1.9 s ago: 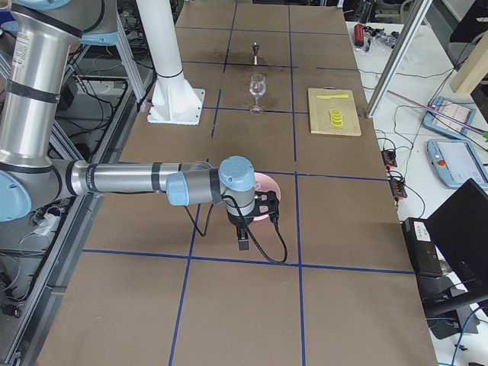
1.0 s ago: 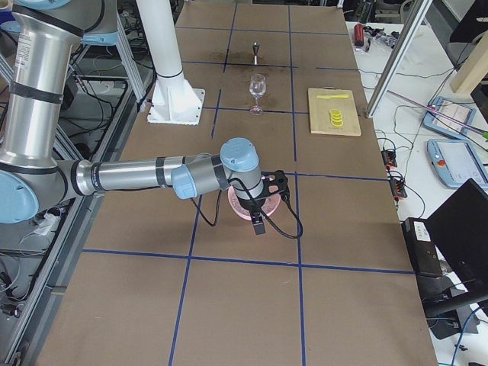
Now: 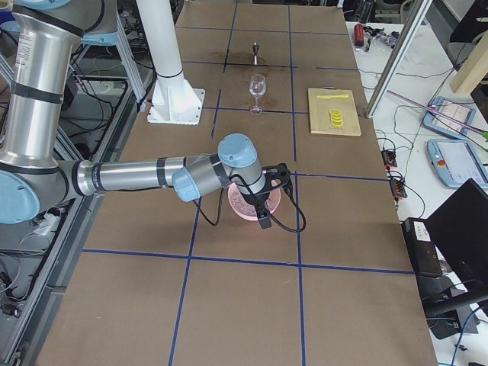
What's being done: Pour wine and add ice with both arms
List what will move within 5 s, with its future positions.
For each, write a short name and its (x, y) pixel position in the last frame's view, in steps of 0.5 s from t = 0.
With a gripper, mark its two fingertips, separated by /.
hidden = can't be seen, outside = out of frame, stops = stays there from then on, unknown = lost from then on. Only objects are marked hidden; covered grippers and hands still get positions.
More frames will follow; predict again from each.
robot's left gripper: outside (289, 10)/(281, 16) (279, 28)/(273, 34) (266, 39)/(262, 47) (260, 44)/(256, 52) (257, 47)/(253, 55) (256, 52)/(253, 59) (256, 55)/(253, 61) stops

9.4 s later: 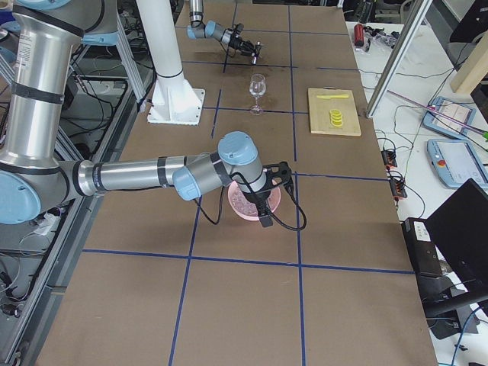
steel jigger: (255, 53) (255, 51) (255, 48) (256, 49) (257, 53) (259, 56) (260, 58) (260, 61) (257, 63) stops
robot's left gripper: (257, 58)/(256, 60) (258, 54)/(257, 56) (257, 52)/(256, 54) (253, 57)/(250, 59) (257, 61)/(253, 62) (260, 65)/(256, 66) (261, 68)/(257, 70) (261, 70)/(257, 72) (257, 73)/(253, 75) stops

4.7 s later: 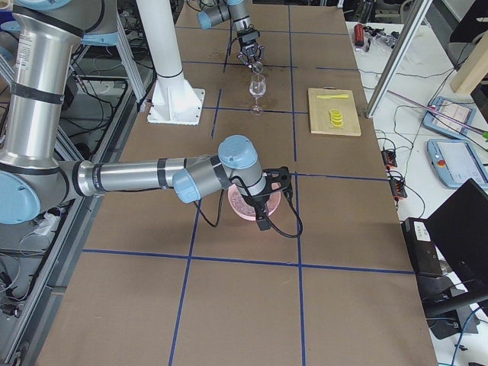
steel jigger: (255, 65) (255, 63) (254, 63) (254, 63) (254, 63) (254, 63) (255, 63) (257, 63) (257, 62) (262, 53) (268, 40)
robot's left gripper: (256, 75)/(252, 76) (255, 73)/(251, 74) (253, 70)/(250, 71) (253, 69)/(249, 70) (253, 68)/(249, 70) (253, 68)/(250, 70) (256, 67)/(252, 69) (255, 65)/(252, 67) (255, 64)/(252, 66) (258, 58)/(254, 60) (269, 46)/(266, 48)

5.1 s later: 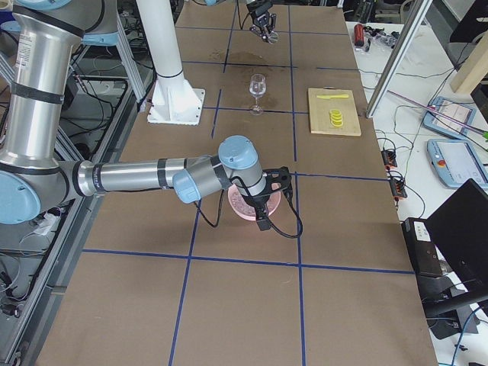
steel jigger: (270, 37) (270, 34) (269, 32) (269, 31) (266, 37) (262, 43) (260, 48) (259, 50) (257, 51) stops
robot's left gripper: (270, 44)/(266, 47) (268, 42)/(266, 44) (271, 37)/(269, 39) (268, 37)/(267, 39) (261, 45)/(261, 47) (260, 52)/(259, 53) (261, 52)/(260, 54) (260, 54)/(259, 56) (259, 56)/(258, 58) stops

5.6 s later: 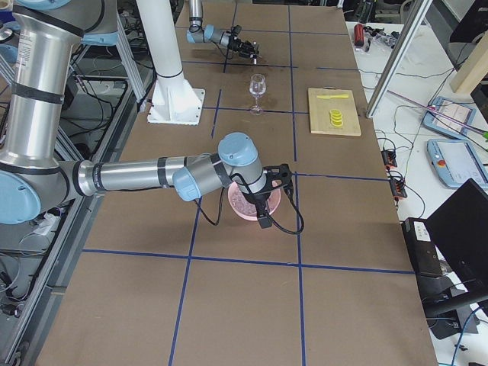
robot's left gripper: (256, 57)/(255, 61) (256, 53)/(253, 59) (257, 46)/(254, 53) (258, 37)/(254, 44) (261, 31)/(256, 39) (276, 25)/(269, 35) (292, 20)/(285, 31) (298, 4)/(291, 15) outside/(285, 1) outside outside

